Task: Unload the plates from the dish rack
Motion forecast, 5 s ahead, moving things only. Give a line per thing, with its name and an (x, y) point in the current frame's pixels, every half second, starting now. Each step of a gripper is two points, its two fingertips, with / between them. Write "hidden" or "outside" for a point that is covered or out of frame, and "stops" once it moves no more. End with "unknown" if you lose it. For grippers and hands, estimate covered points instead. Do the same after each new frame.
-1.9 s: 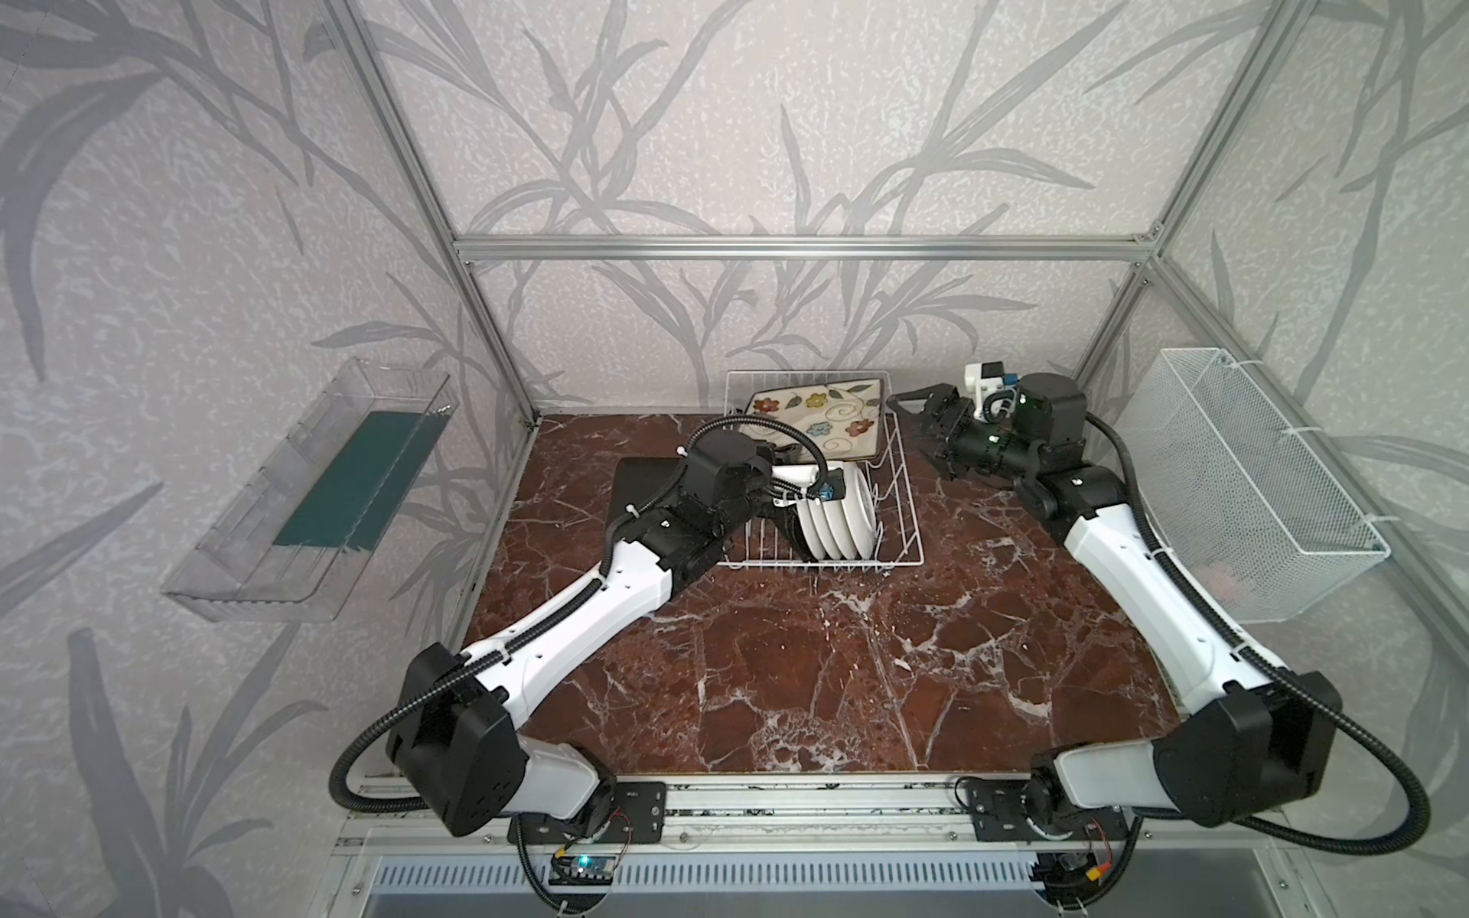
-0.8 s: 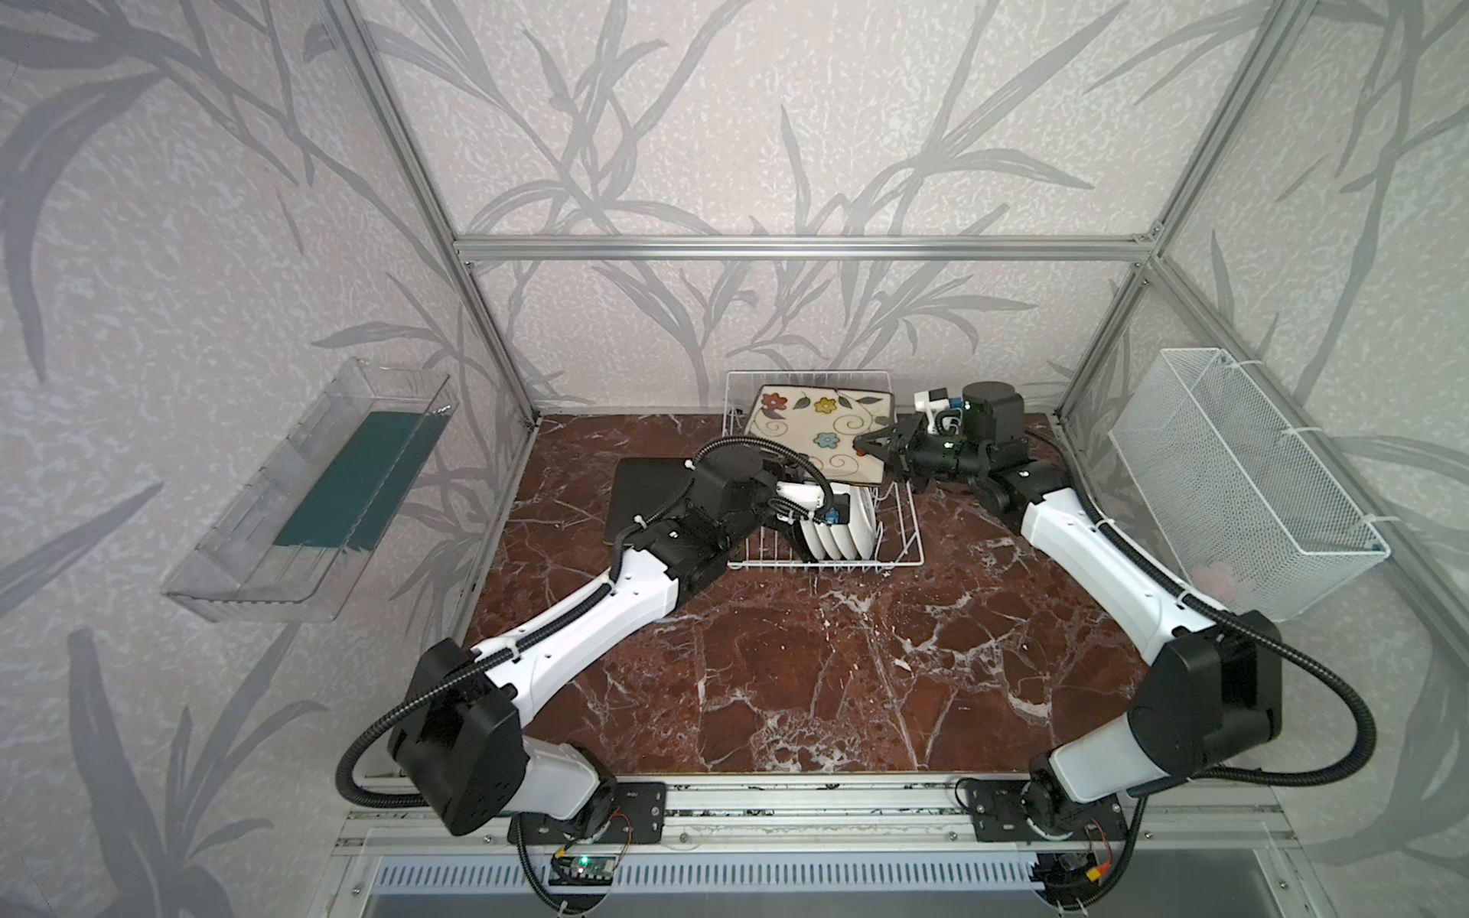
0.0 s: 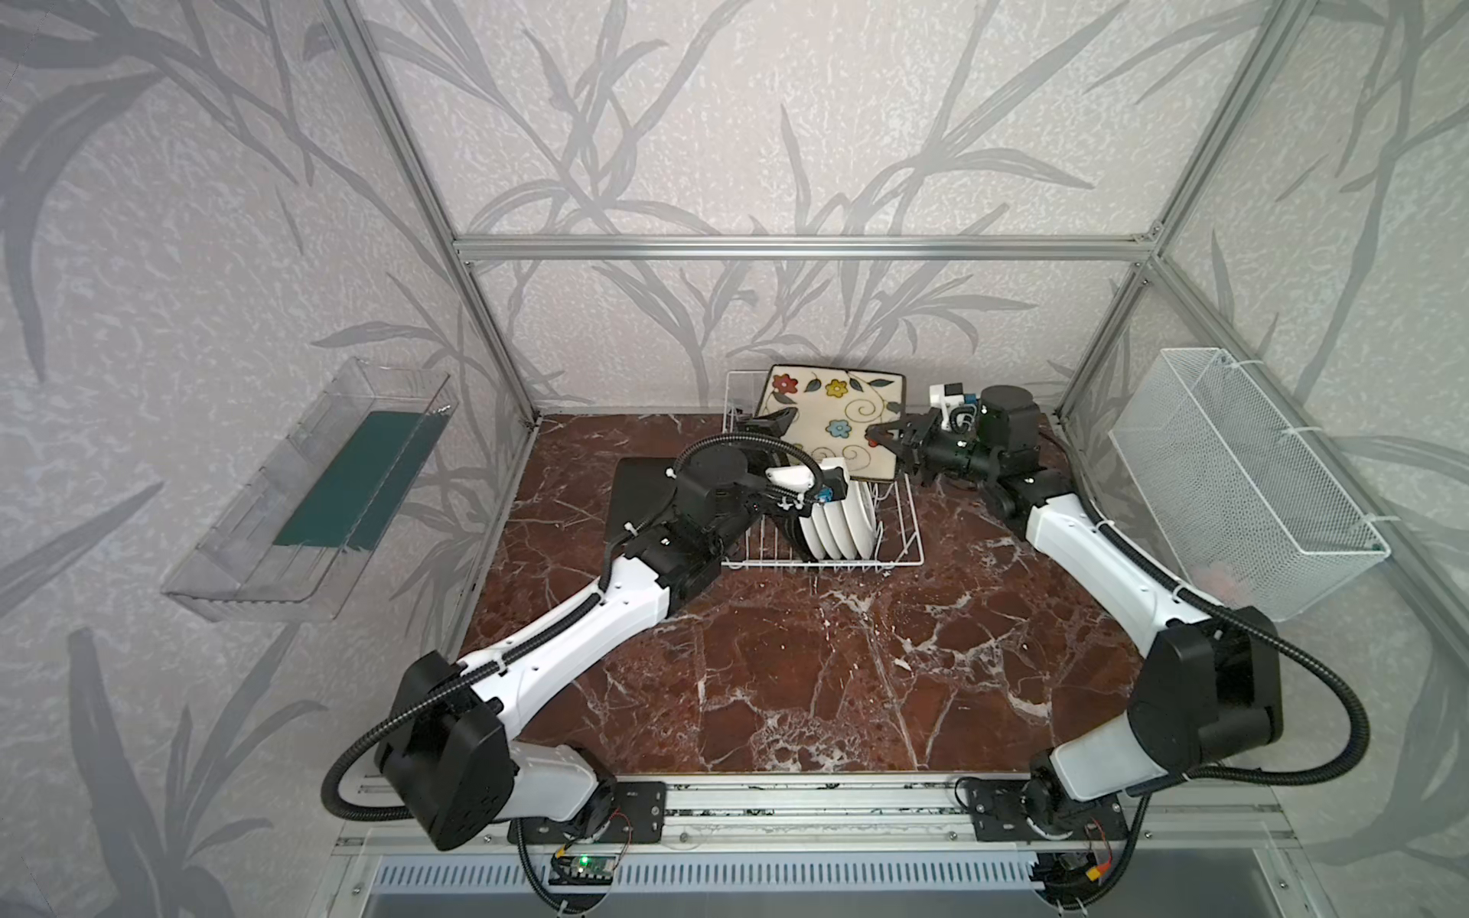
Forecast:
square floral plate: (829, 422) (860, 414) (868, 420) (861, 424) (850, 429) (847, 430) (848, 428) (849, 429) (844, 429) (802, 416) (728, 384)
robot's left gripper: (795, 412)/(814, 472) (733, 403)/(780, 458) (736, 400)/(781, 428) (780, 431)/(810, 442) (807, 435)/(825, 442) (810, 436)/(819, 438) (812, 434)/(816, 434) (813, 432)/(817, 431) (808, 433)/(812, 432) (776, 421)/(780, 419) (696, 386)/(701, 384)
robot's right gripper: (868, 427)/(870, 433) (905, 417)/(906, 423) (910, 431)/(911, 434) (905, 431)/(906, 434) (894, 433)/(895, 434) (892, 434)/(892, 434) (890, 435)/(890, 435) (889, 432)/(891, 434) (889, 431)/(895, 437) (907, 439)/(934, 438) (913, 479)/(950, 467)

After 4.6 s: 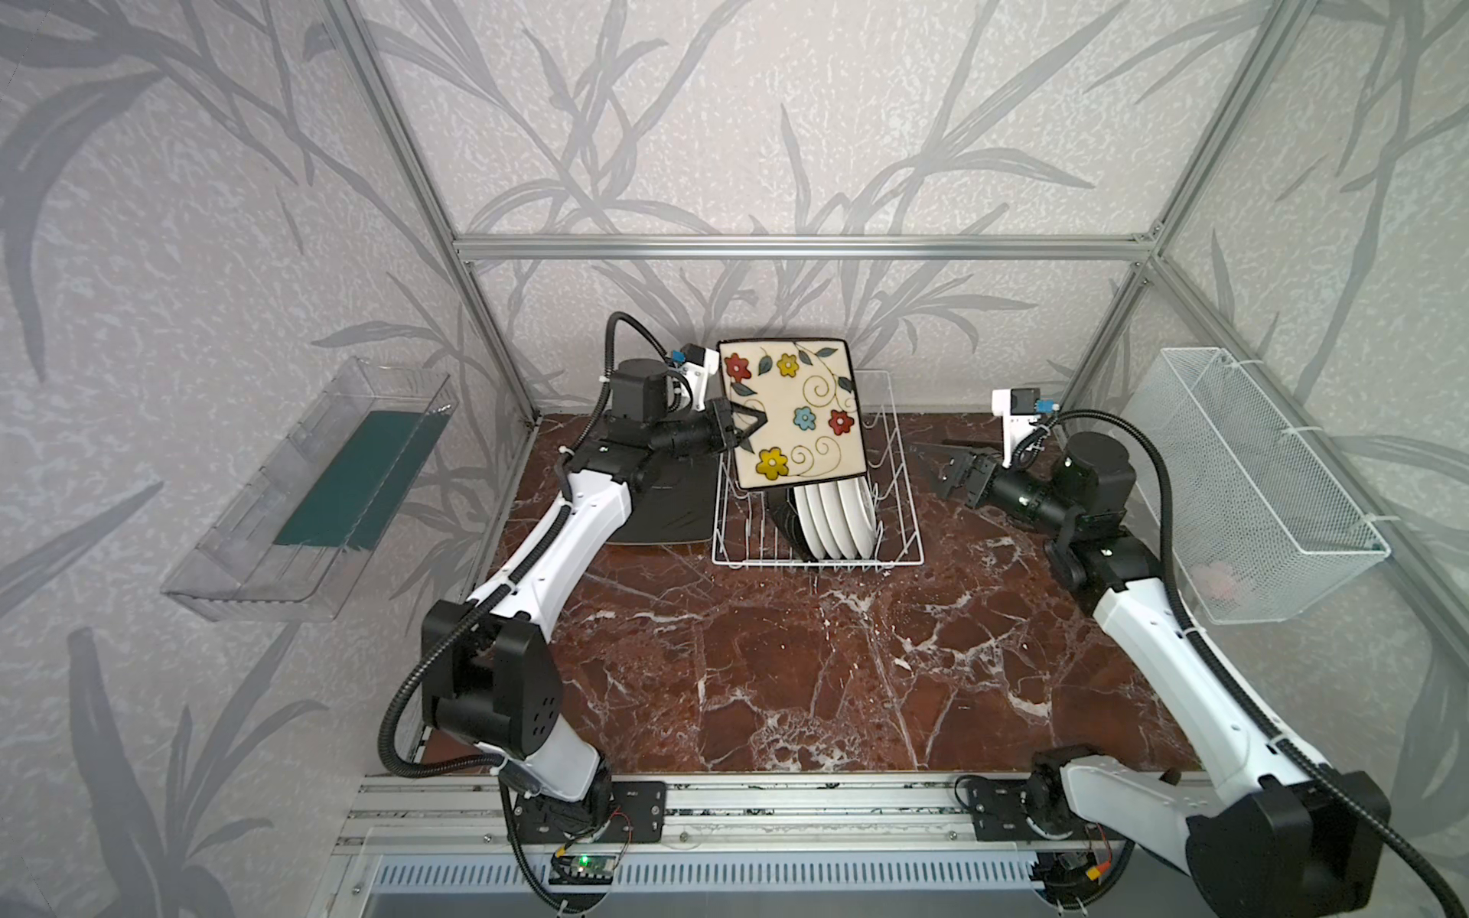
square floral plate: (792, 413) (712, 376) (658, 405) (643, 426) (638, 445) (652, 468) (656, 473) stops
robot's left gripper: (761, 418)/(766, 416) (682, 384)/(688, 382) (626, 408)/(634, 407) (608, 428)/(615, 427) (611, 443)/(618, 442) (624, 464)/(630, 462) (629, 469)/(634, 467) (630, 470)/(634, 468) (632, 469)/(636, 467) (630, 479)/(634, 476) (630, 483)/(633, 479)
robot's right gripper: (911, 447)/(942, 443) (914, 486)/(951, 471) (900, 521)/(938, 484) (885, 534)/(921, 492) (857, 545)/(889, 499) (851, 541)/(883, 498) stops

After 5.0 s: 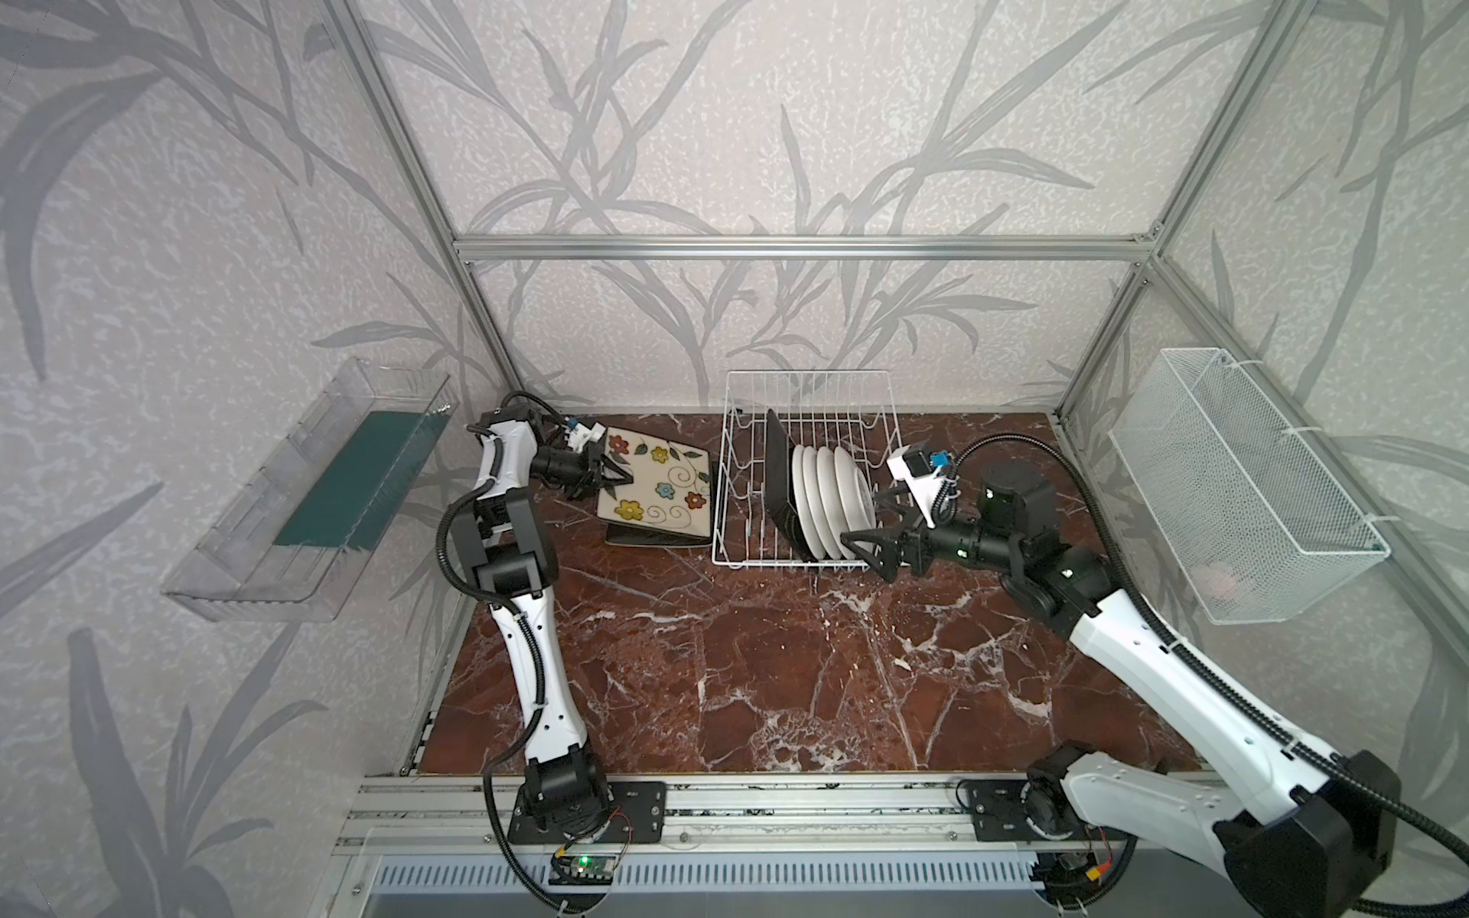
robot's left gripper: (630, 483)/(633, 479) (631, 483)/(634, 480) (633, 484)/(635, 481) (633, 492)/(635, 488) (627, 499)/(635, 489) (621, 505)/(635, 489) (617, 514)/(635, 495) (615, 511)/(633, 491) (600, 502)/(626, 480) (593, 466)/(629, 447) (652, 443)/(695, 434)

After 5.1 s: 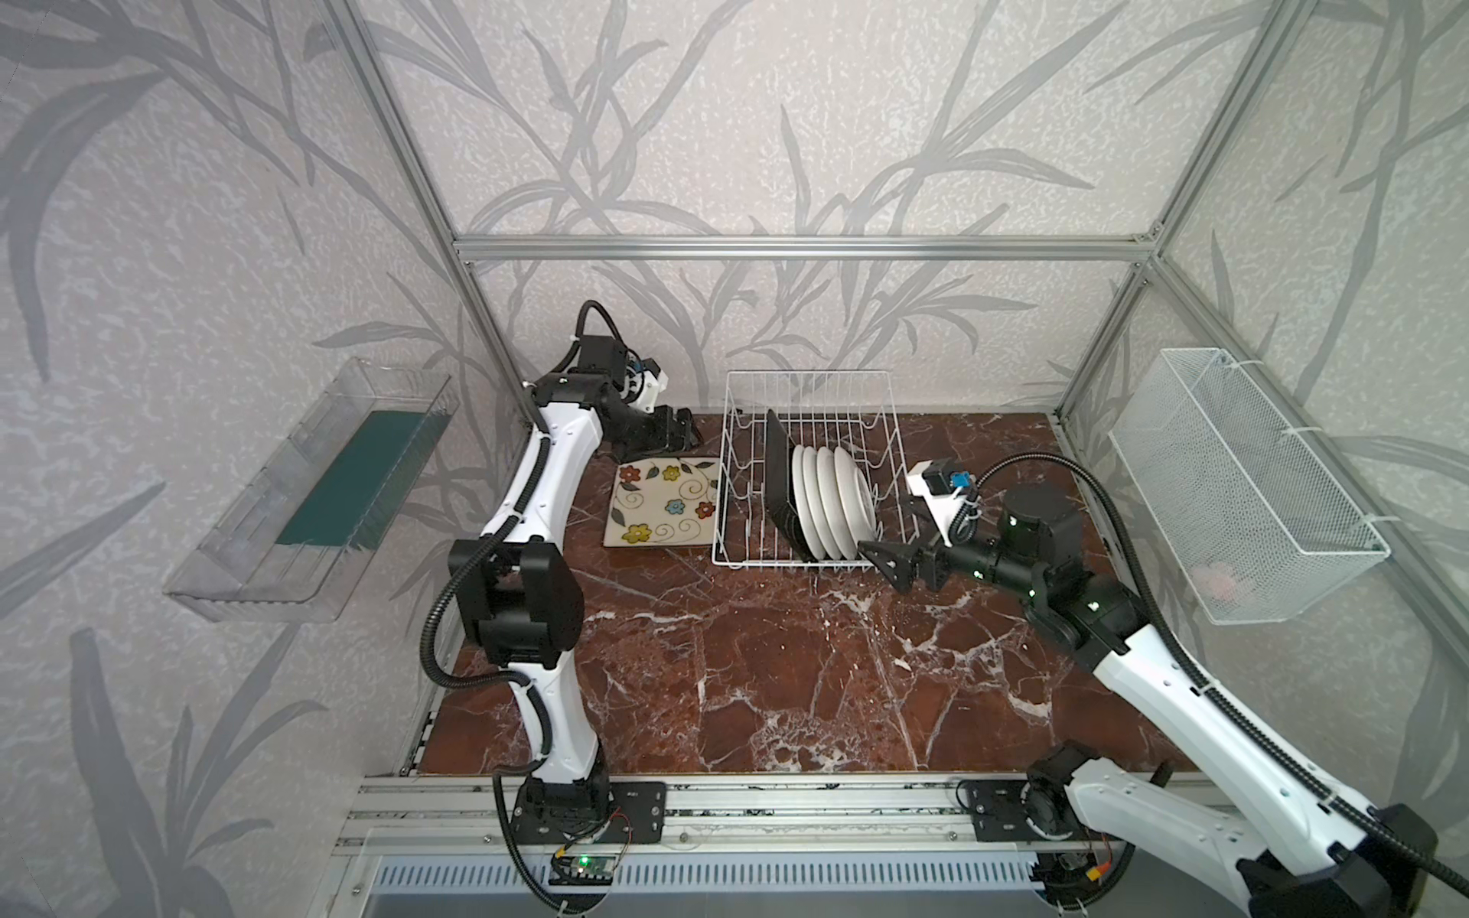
robot's left gripper: (660, 451)/(704, 442) (706, 444)/(754, 447) (743, 458)/(788, 466) (756, 474)/(787, 477) (769, 471)/(794, 472) (773, 470)/(791, 470) (767, 471)/(791, 471) (780, 467)/(794, 466) (789, 466)/(799, 465) stops
robot's right gripper: (859, 546)/(897, 502) (871, 550)/(914, 509) (877, 545)/(924, 508) stops

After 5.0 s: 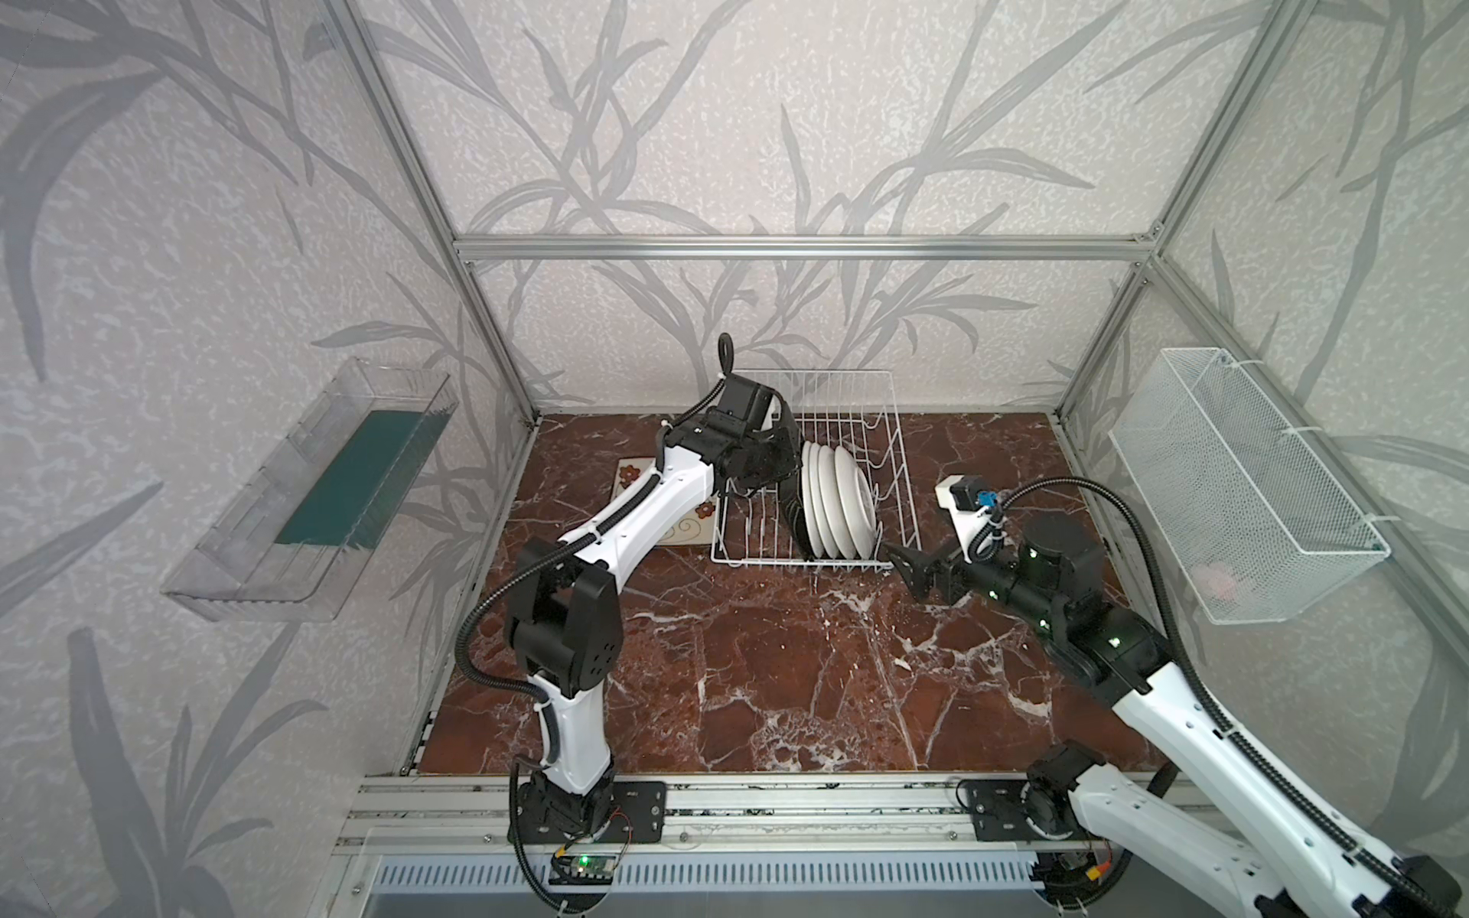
square floral plate: (790, 482) (790, 484) (784, 487) (785, 489) (808, 489) (819, 489) (817, 489) (815, 484) (815, 476) (808, 462) (790, 447)
robot's left gripper: (796, 466)/(802, 464) (797, 468)/(802, 467) (789, 472)/(795, 470) (790, 473)/(796, 471) (808, 472)/(813, 470) (821, 471)/(826, 469) (819, 472)/(825, 470) (816, 467)/(821, 465) (812, 459)/(817, 458) (803, 442)/(809, 440) (790, 433)/(795, 431)

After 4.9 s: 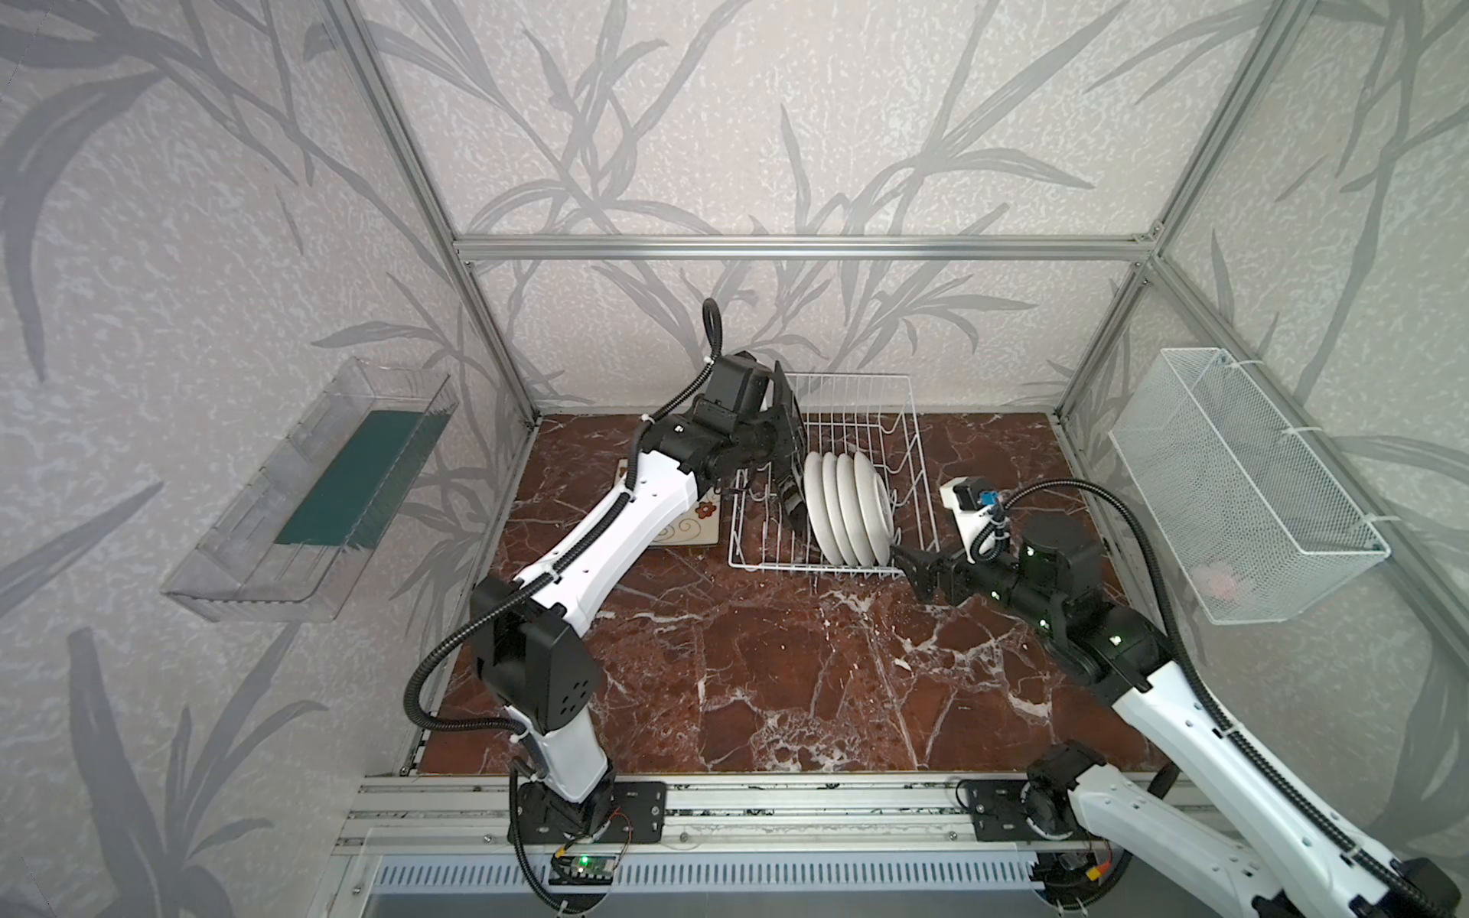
square floral plate: (790, 448) (790, 445) (784, 420) (783, 415) (785, 454) (813, 455) (827, 464) (833, 466) (833, 462) (849, 456) (880, 445)
robot's left gripper: (789, 432)/(795, 431) (790, 432)/(795, 431) (786, 418)/(791, 418) (784, 419)/(790, 422) (784, 460)/(788, 465) (803, 483)/(805, 489) (820, 498)/(821, 504) (824, 498)/(825, 504) (826, 495)/(827, 501) (822, 459)/(833, 509) (759, 413)/(801, 474)
robot's right gripper: (893, 548)/(943, 517) (892, 548)/(943, 517) (893, 543)/(944, 514) (893, 509)/(943, 498) (907, 465)/(944, 487) (882, 434)/(904, 465) (869, 440)/(885, 466) (865, 454)/(875, 471) (869, 465)/(873, 471) (876, 464)/(879, 471) (923, 451)/(925, 457)

